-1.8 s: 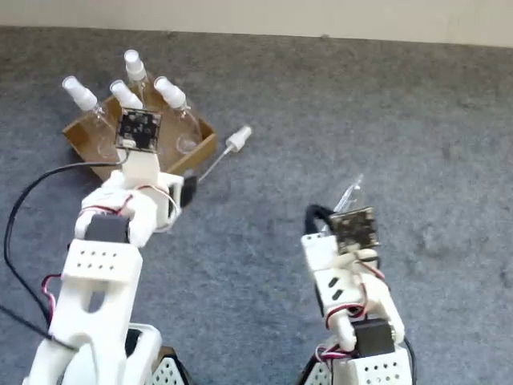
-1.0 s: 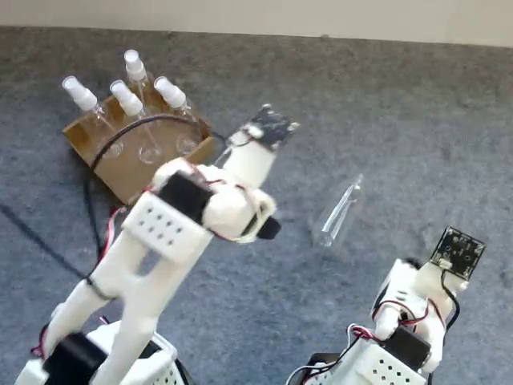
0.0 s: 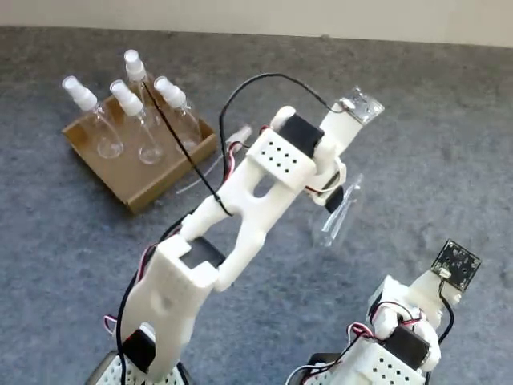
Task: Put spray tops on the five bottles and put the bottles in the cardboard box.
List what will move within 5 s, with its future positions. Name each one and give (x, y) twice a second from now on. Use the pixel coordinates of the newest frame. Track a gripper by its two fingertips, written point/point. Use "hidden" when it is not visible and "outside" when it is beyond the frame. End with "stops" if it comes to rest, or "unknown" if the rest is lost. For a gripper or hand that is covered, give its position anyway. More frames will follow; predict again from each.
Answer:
clear plastic bottle: (339, 213) (339, 213) (347, 217) (354, 218) (331, 209) (335, 212) (335, 212) (333, 210) (329, 208) (326, 205) (320, 195)
left gripper: (313, 192)/(333, 209) (317, 198)/(336, 215) (322, 204)/(340, 220) (306, 199)/(317, 209) (298, 179)/(309, 187) (305, 167)/(321, 176) (319, 172)/(353, 188) (323, 192)/(361, 215) (323, 197)/(349, 215) (321, 196)/(344, 215) (315, 187)/(340, 208)
right gripper: (398, 292)/(406, 296) (398, 292)/(406, 296) (398, 292)/(406, 296) (398, 292)/(406, 296) (401, 294)/(408, 298) (413, 300)/(420, 305) (416, 302)/(423, 308) (417, 302)/(423, 308) (417, 302)/(423, 308) (415, 301)/(422, 307) (401, 294)/(408, 298)

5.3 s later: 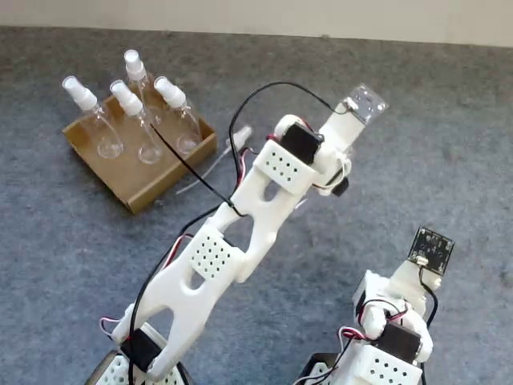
clear plastic bottle: (315, 184) (300, 192) (286, 199) (270, 215) (266, 219) (266, 219) (266, 219) (266, 219) (266, 219) (265, 218) (259, 221)
left gripper: (312, 176)/(337, 196) (297, 184)/(323, 206) (282, 192)/(308, 215) (265, 215)/(290, 239) (261, 220)/(286, 245) (261, 220)/(286, 245) (261, 220)/(286, 245) (261, 220)/(286, 245) (261, 220)/(286, 245) (262, 216)/(287, 241) (256, 215)/(283, 241)

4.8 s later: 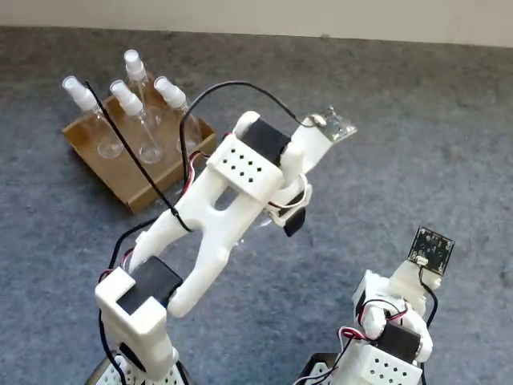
clear plastic bottle: (265, 216) (251, 228) (240, 238) (241, 245) (244, 267) stops
left gripper: (262, 210)/(289, 236) (247, 223)/(273, 248) (235, 234)/(260, 258) (234, 237)/(261, 262) (226, 239)/(266, 275) (229, 241)/(268, 277) (232, 246)/(271, 282) stops

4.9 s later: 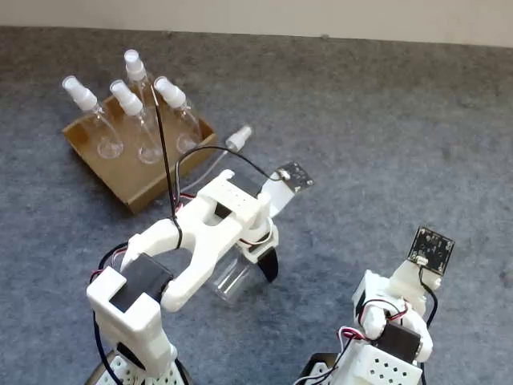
clear plastic bottle: (243, 267) (241, 263) (239, 260) (245, 239) (233, 223) (176, 219) (160, 209) (160, 208) (160, 206) (144, 207) (132, 208)
left gripper: (232, 246)/(271, 282) (234, 247)/(265, 279) (235, 248)/(259, 276) (242, 228)/(269, 254) (232, 208)/(264, 232) (172, 201)/(212, 213) (149, 200)/(191, 204) (147, 199)/(194, 196) (145, 199)/(195, 191) (127, 199)/(176, 189) (114, 201)/(161, 189)
right gripper: (384, 285)/(392, 288) (384, 285)/(392, 288) (384, 285)/(392, 288) (384, 285)/(392, 288) (384, 285)/(392, 288) (382, 283)/(390, 286) (377, 274)/(385, 276) (368, 248)/(377, 249) (354, 225)/(369, 224) (297, 188)/(316, 189) (246, 158)/(272, 162)

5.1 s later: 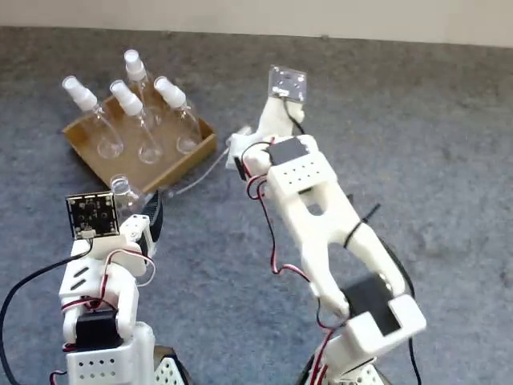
white spray top with tube: (222, 156) (222, 156) (222, 156) (222, 156) (228, 156) (233, 157) (233, 157) (233, 157) (234, 157) (235, 157) (246, 154)
right gripper: (236, 152)/(265, 158) (223, 144)/(252, 152) (218, 143)/(248, 153) (218, 144)/(247, 156) (232, 145)/(258, 156) (244, 146)/(267, 155) (252, 146)/(273, 148) (241, 147)/(264, 144) (230, 148)/(251, 143) (228, 146)/(244, 142) (237, 141)/(251, 138)

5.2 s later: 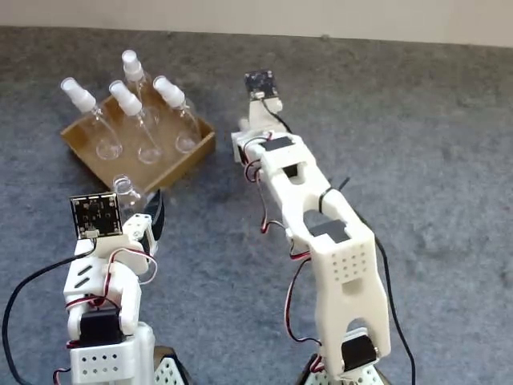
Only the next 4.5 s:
clear plastic bottle: (133, 208) (133, 208) (147, 209) (195, 220) (202, 223) stops
white spray top with tube: (252, 152) (268, 144) (289, 139) (314, 152) (342, 192) (338, 207) (334, 222) (331, 231) hidden hidden
left gripper: (115, 201)/(161, 188) (115, 201)/(161, 188) (130, 199)/(177, 190) (181, 204)/(230, 211) (191, 206)/(239, 214) stops
right gripper: (243, 139)/(256, 136) (259, 131)/(273, 128) (277, 125)/(291, 122) (297, 140)/(313, 132) (325, 179)/(341, 172) (324, 197)/(339, 191) (323, 215)/(337, 211) (322, 225)/(335, 221) (321, 223)/(333, 219) (319, 221)/(332, 216)

